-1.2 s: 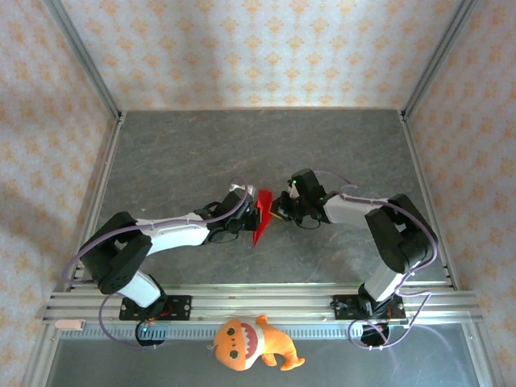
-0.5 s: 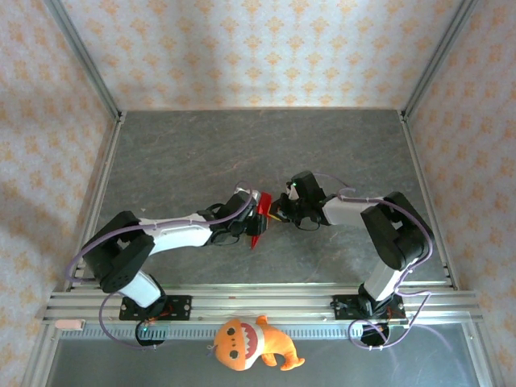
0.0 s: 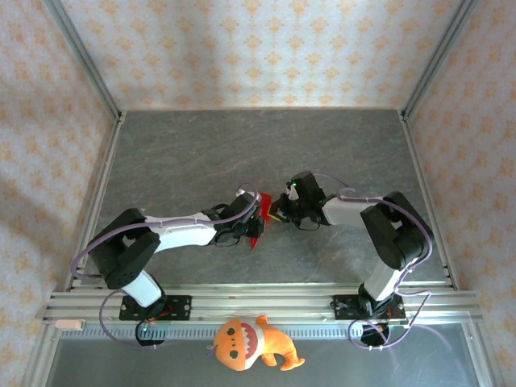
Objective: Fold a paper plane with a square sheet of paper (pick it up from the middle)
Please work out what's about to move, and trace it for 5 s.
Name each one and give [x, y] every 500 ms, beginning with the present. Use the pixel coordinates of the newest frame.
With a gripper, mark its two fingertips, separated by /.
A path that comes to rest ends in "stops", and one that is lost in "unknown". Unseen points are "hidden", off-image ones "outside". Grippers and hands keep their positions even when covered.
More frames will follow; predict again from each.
red folded paper plane: [260, 216] [260, 216] [260, 217] [258, 214] [255, 210] [255, 210] [257, 208] [254, 209] [250, 212] stops
robot's left gripper: [254, 223]/[261, 224] [255, 225]/[259, 226] [255, 227]/[260, 228] [256, 226]/[256, 226] [254, 217]/[254, 217] [251, 218]/[253, 218] [249, 219]/[257, 219] [246, 220]/[256, 220] [244, 222]/[255, 221] [243, 216]/[256, 215] [200, 194]/[228, 187]
robot's right gripper: [269, 214]/[269, 214] [269, 214]/[269, 214] [269, 216]/[269, 216] [269, 213]/[274, 215] [285, 208]/[292, 213] [286, 209]/[292, 214] [285, 209]/[292, 215] [285, 210]/[293, 215] [288, 206]/[296, 212] [298, 197]/[308, 202] [343, 178]/[370, 191]

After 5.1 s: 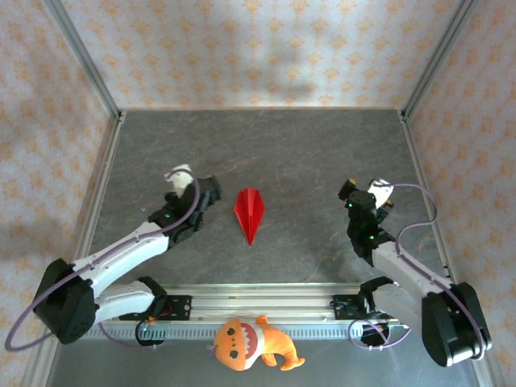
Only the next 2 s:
robot's left gripper: [181, 190]/[209, 179] [127, 174]/[155, 162] [146, 179]/[174, 173] [152, 181]/[180, 178] [151, 181]/[179, 178]
robot's right gripper: [354, 183]/[381, 197] [363, 175]/[389, 187] [354, 176]/[381, 185] stops

